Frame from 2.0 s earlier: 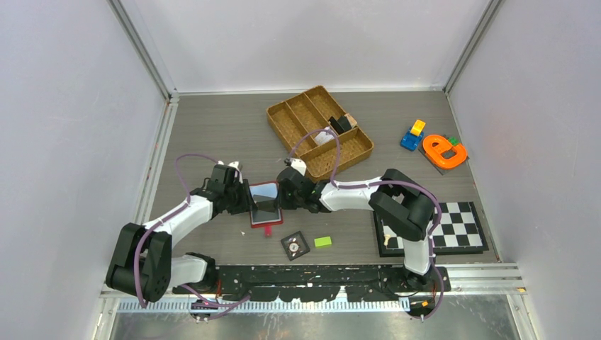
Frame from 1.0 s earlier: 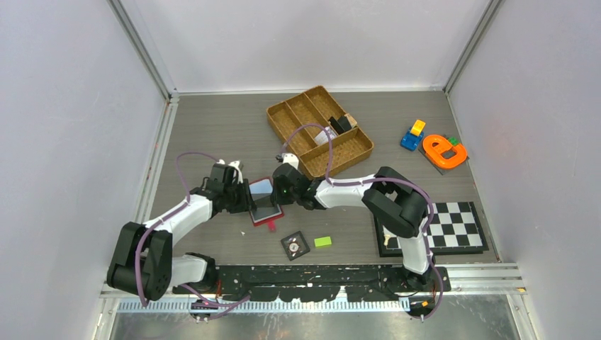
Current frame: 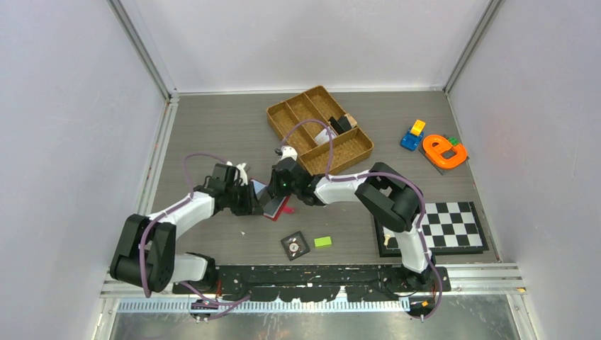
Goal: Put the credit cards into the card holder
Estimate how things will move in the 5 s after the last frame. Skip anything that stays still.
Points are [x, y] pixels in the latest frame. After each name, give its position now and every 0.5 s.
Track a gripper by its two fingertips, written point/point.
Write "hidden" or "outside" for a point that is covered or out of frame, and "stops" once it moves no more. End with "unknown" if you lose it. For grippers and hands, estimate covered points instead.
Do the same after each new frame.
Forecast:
robot's left gripper: [258, 212]/[263, 211] [264, 214]/[273, 211] [246, 195]/[260, 192] [243, 198]/[255, 195] [244, 196]/[252, 194] stops
robot's right gripper: [268, 189]/[270, 189] [263, 190]/[269, 189] [272, 191]/[282, 191] [273, 198]/[280, 199] [268, 197]/[273, 198] [268, 194]/[273, 195] [274, 198]/[280, 199] [271, 195]/[276, 196] stops

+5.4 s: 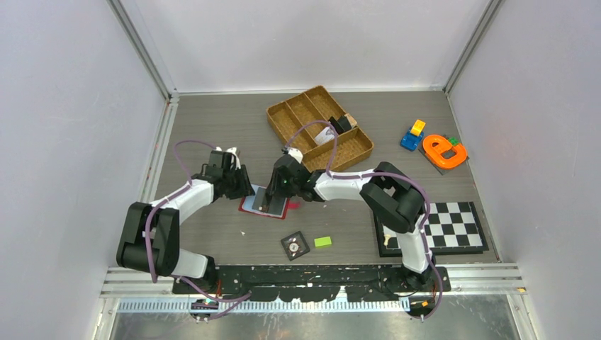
red card holder: [264, 202] [268, 203] [269, 203] [271, 204] [272, 202] [273, 202] [273, 202] [278, 198] [283, 195] [282, 193] [269, 193]
black credit card: [263, 200] [265, 200] [266, 200] [265, 200] [264, 200] [264, 200] [264, 201] [270, 198] [276, 195] [275, 192] [260, 193]
robot's left gripper: [248, 194]/[254, 192] [247, 193]/[254, 191] [248, 195]/[254, 194] [252, 200]/[257, 199] [255, 202]/[260, 200] [252, 204]/[260, 201] [248, 206]/[260, 202] [249, 206]/[260, 203] [262, 200]/[266, 198] [268, 192]/[270, 191] [261, 192]/[269, 188]
robot's right gripper: [268, 191]/[274, 191] [270, 192]/[277, 193] [271, 197]/[278, 199] [270, 198]/[276, 199] [267, 197]/[273, 198] [273, 195]/[286, 195] [302, 199]/[317, 200] [312, 201]/[314, 201] [305, 197]/[307, 198] [302, 196]/[303, 196] [301, 195]/[303, 195]

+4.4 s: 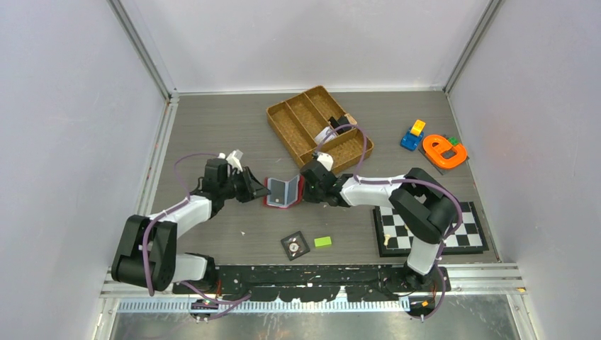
red card holder: [284, 193] [270, 193] [271, 193] [277, 193] stops
black credit card: [277, 192] [262, 193] [262, 193] [268, 192] [273, 190] hidden hidden hidden hidden hidden hidden
robot's left gripper: [267, 192]/[270, 191] [264, 192]/[271, 189] [254, 197]/[263, 193] [259, 193]/[265, 191] [263, 194]/[269, 192] [269, 191]/[274, 189] [274, 188]/[278, 186] [290, 193]/[294, 191] [285, 171]/[297, 167] [264, 159]/[283, 153] [251, 153]/[272, 151]
robot's right gripper: [302, 196]/[304, 196] [301, 195]/[302, 195] [316, 193]/[317, 193] [315, 193]/[317, 193] [315, 193]/[316, 193] [312, 192]/[314, 192] [312, 192]/[313, 192] [321, 198]/[329, 200] [353, 170]/[375, 175] [342, 129]/[364, 127] [343, 128]/[362, 123]

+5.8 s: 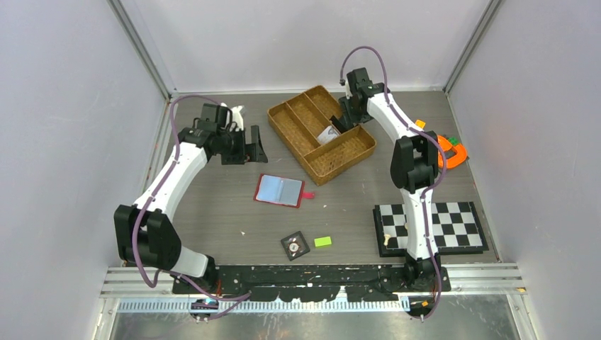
black credit card: [337, 124] [338, 123] [338, 123] [338, 123] [338, 123] [338, 123] [339, 123] [339, 118] [340, 95] [320, 108] [296, 130]
robot's left gripper: [245, 162]/[267, 159] [245, 164]/[266, 160] [242, 164]/[263, 160] [241, 163]/[262, 159] [242, 164]/[262, 160] [242, 164]/[262, 160] [243, 164]/[263, 160] [243, 164]/[263, 160] [248, 163]/[267, 159] [273, 140]/[282, 136] [290, 136]/[290, 136]
robot's right gripper: [352, 126]/[364, 121] [355, 123]/[361, 121] [344, 117]/[351, 114] [330, 113]/[337, 110] [331, 116]/[337, 114] [333, 115]/[338, 113] [332, 121]/[337, 119] [332, 117]/[332, 117] [338, 82]/[338, 82] [311, 106]/[311, 106] [293, 118]/[293, 118]

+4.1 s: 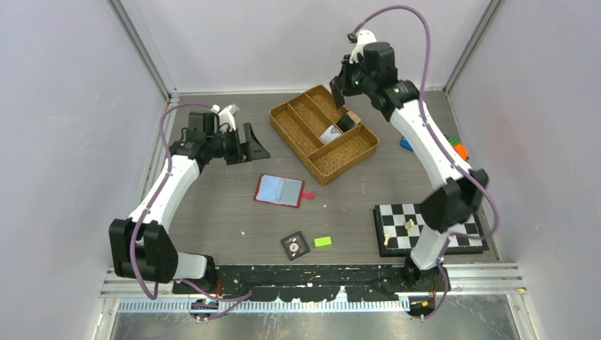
red card holder: [279, 191] [279, 191] [279, 191] [279, 191] [279, 191] [279, 191] [281, 191] [290, 196] [300, 202] [305, 205] [305, 205]
black credit card: [337, 92] [313, 115] [295, 133] [294, 134] [298, 161] [298, 184] [296, 192] [303, 197] [309, 204] stops
robot's left gripper: [252, 158]/[269, 154] [283, 140]/[289, 137] [290, 137]/[290, 137] [291, 139]/[291, 139] [274, 157]/[285, 152] [255, 188]/[272, 183] [258, 181]/[273, 179] [273, 182]/[282, 183] [282, 196]/[291, 196] stops
robot's right gripper: [336, 83]/[336, 83] [300, 113]/[300, 113] [292, 120]/[294, 120] [290, 133]/[292, 133] [303, 150]/[303, 150] [295, 188]/[295, 188] [294, 191]/[294, 191] [302, 195]/[302, 195] [312, 207]/[312, 207] stops

